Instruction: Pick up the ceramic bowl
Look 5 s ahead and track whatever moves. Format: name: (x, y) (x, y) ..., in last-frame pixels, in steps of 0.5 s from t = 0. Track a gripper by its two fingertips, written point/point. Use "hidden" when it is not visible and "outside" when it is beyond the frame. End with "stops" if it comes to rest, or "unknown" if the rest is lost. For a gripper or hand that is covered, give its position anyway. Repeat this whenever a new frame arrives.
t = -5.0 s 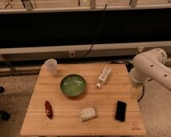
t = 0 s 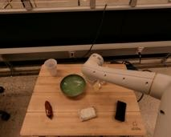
robot's right gripper: (95, 91)/(84, 78) (93, 91)/(82, 79) (92, 91)/(81, 79) (92, 91)/(80, 79) (92, 91)/(80, 80) (91, 90)/(79, 80) stops

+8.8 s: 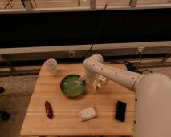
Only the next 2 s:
green ceramic bowl: (73, 86) (74, 85) (76, 82) (76, 77) (76, 74)
robot's right gripper: (93, 90)/(79, 82) (89, 90)/(82, 86) (86, 86)/(85, 86) (86, 82)/(85, 82) (85, 80)/(85, 79)

